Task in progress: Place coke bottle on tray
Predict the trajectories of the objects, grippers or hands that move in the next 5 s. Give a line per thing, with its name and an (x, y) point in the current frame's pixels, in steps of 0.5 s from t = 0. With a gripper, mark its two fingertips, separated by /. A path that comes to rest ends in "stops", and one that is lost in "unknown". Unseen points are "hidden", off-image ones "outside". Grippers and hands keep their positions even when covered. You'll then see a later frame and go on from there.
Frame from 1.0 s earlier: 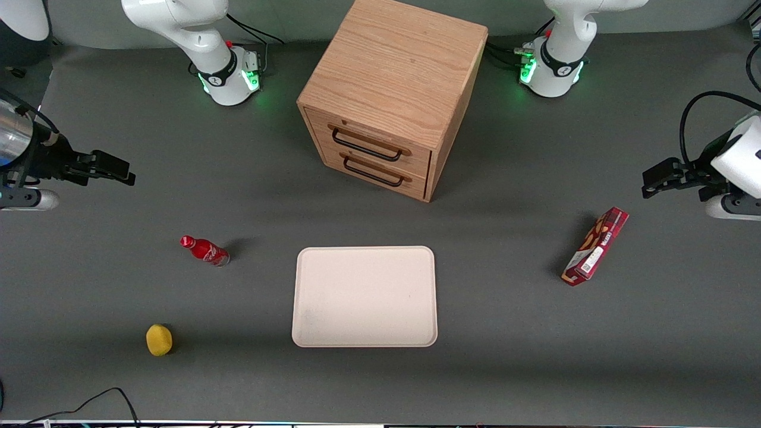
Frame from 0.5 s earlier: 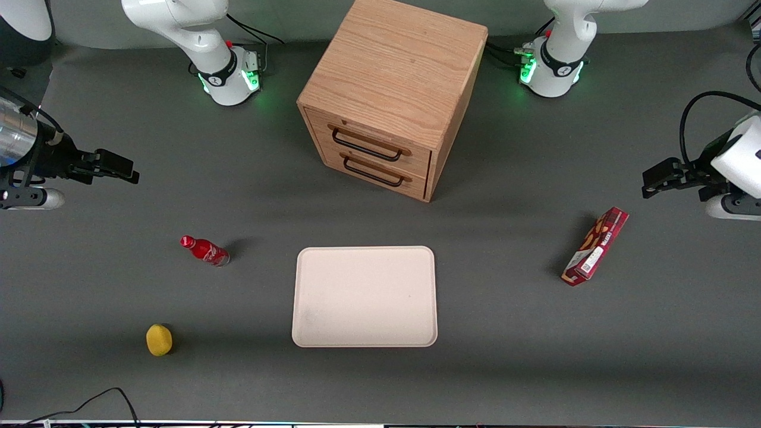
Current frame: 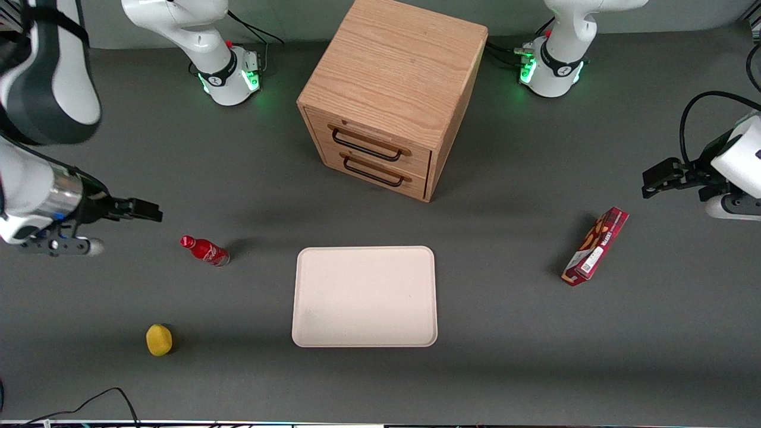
red coke bottle: (206, 251) (206, 251) (206, 251) (206, 251) (201, 248) (185, 240) (166, 233) (221, 260) (287, 297) (306, 315) (310, 321)
gripper: (121, 217)/(160, 217) (149, 238)/(184, 237) (164, 242)/(197, 240) (176, 240)/(196, 239) (191, 239)/(201, 238) (141, 215)/(154, 213) (97, 194)/(112, 193) (208, 246)/(222, 246) (273, 288)/(286, 287) (291, 304)/(304, 303) (292, 308)/(308, 306)

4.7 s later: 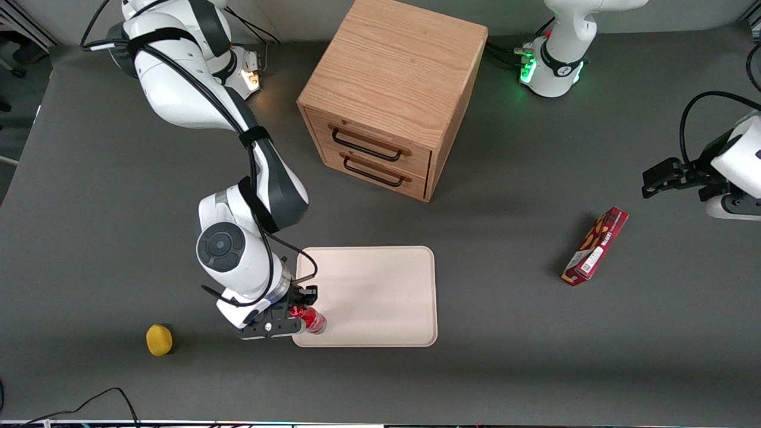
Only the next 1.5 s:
gripper: (293, 307)/(305, 306) (285, 308)/(314, 306) (234, 289)/(275, 290) (156, 211)/(198, 211)

